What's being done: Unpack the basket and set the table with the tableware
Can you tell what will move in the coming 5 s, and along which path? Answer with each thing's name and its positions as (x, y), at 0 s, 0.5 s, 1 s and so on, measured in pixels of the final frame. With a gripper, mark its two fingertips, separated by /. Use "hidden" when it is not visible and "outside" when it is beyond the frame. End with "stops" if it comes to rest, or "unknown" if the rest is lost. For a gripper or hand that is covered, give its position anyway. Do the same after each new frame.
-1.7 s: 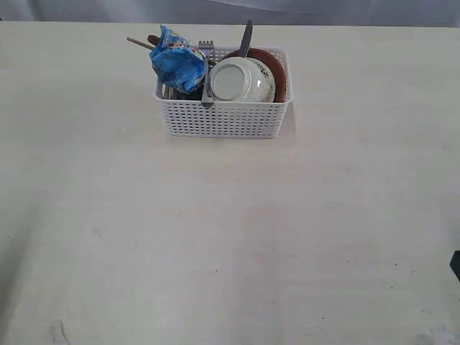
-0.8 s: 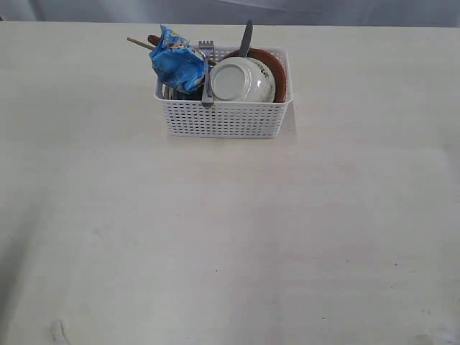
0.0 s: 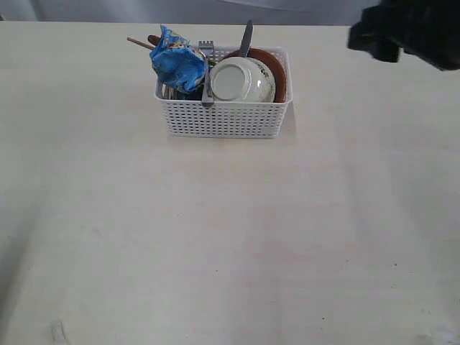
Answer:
steel table knife: (241, 61) hidden hidden (241, 61) (241, 61) (242, 60) (243, 59) (247, 54) (254, 41) (251, 36) (249, 37)
steel fork: (207, 73) (207, 73) (207, 73) (207, 73) (207, 73) (207, 73) (206, 73) (206, 73) (205, 73) (201, 74) (196, 74)
white bowl with flower pattern: (242, 83) (242, 83) (242, 83) (242, 83) (242, 83) (242, 82) (242, 81) (242, 80) (242, 78) (238, 75) (233, 74)
robot's right gripper: (343, 40)/(400, 45) (254, 65)/(302, 66) (226, 70)/(268, 62) (255, 56)/(296, 43) (263, 47)/(283, 39) (231, 16)/(261, 20) (236, 36)/(255, 39) (243, 31)/(244, 31) (250, 4)/(251, 5) outside outside

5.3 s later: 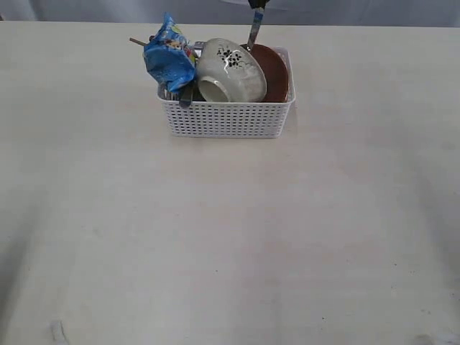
steel table knife: (252, 37) (234, 47) (226, 50) (242, 25) (240, 13) (289, 140) (308, 258) (247, 239) (215, 213) (211, 212) (211, 217)
white bowl with flower pattern: (231, 74) (226, 75) (222, 78) stops
robot's right gripper: (248, 5)/(249, 4) (227, 18)/(228, 17) (216, 25)/(216, 24) outside outside (311, 51)/(312, 51) (284, 207)/(285, 207) (231, 155)/(232, 155) (211, 143)/(211, 143) (208, 162)/(209, 163) (206, 152)/(206, 152)

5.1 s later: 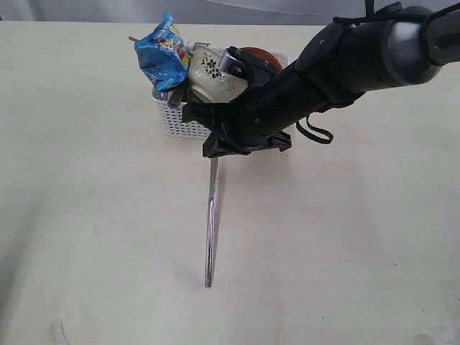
steel table knife: (211, 218) (206, 220) (199, 221) stops
robot's right gripper: (205, 152)/(206, 152) (194, 150)/(217, 156) (212, 158)/(236, 158) (124, 7)/(168, 8) (150, 61)/(189, 50) (199, 31)/(240, 23) (156, 94)/(189, 88) (151, 97)/(183, 95) (148, 101)/(178, 101) (160, 101)/(190, 101) (173, 101)/(177, 101)

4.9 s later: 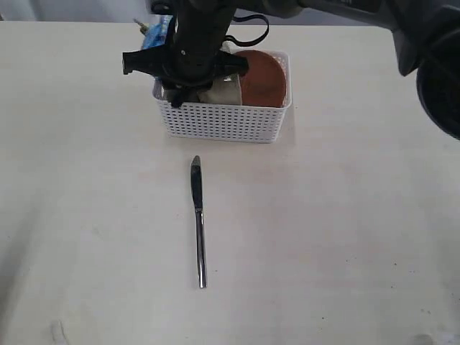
steel fork: (186, 71) (196, 59) (208, 77) (223, 139) (238, 201) (235, 204) (234, 203) (257, 193) (252, 193) (250, 196) (252, 201)
blue chip bag: (166, 45) (143, 83) (129, 106) stops
robot's right gripper: (168, 102)/(183, 101) (183, 102)/(185, 102) (200, 72)/(202, 72) (221, 53)/(223, 53) (256, 250)/(258, 250) (239, 251)/(240, 251) (241, 249)/(242, 249) (272, 237)/(274, 237) (279, 248)/(281, 247) (264, 237)/(265, 236) (261, 249)/(285, 231)

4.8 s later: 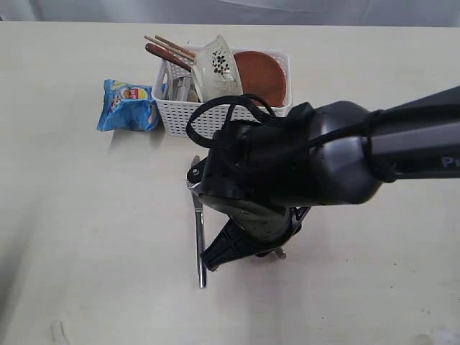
steel fork: (252, 201) (252, 201) (252, 201) (252, 203) (226, 215) (222, 214) stops
robot's right gripper: (268, 243)/(279, 235) (231, 235)/(257, 218) (232, 205)/(260, 197) (238, 210)/(251, 206) (221, 217)/(225, 217) (210, 213)/(213, 214) (194, 201)/(226, 201) (96, 97)/(142, 91) (219, 21)/(264, 17) (206, 33)/(246, 40) (198, 53)/(227, 57)

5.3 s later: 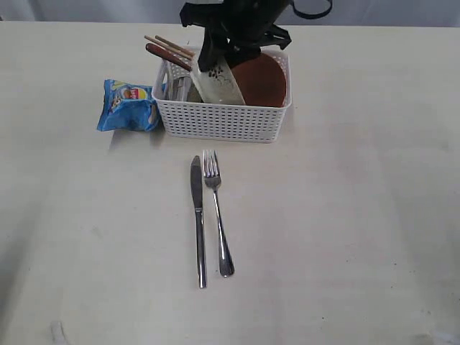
white bowl with flower pattern: (218, 78) (232, 68) (283, 78) (356, 111) (337, 184) (306, 201) (295, 202) stops
robot's right gripper: (198, 67)/(218, 71) (205, 71)/(207, 71) (227, 13)/(229, 13) (318, 126)/(320, 125) (308, 206)/(310, 205) (262, 216)/(264, 214) (253, 237)/(278, 219) (161, 72)/(202, 58) (153, 73)/(181, 59) (180, 75)/(200, 61) (184, 64)/(189, 60)

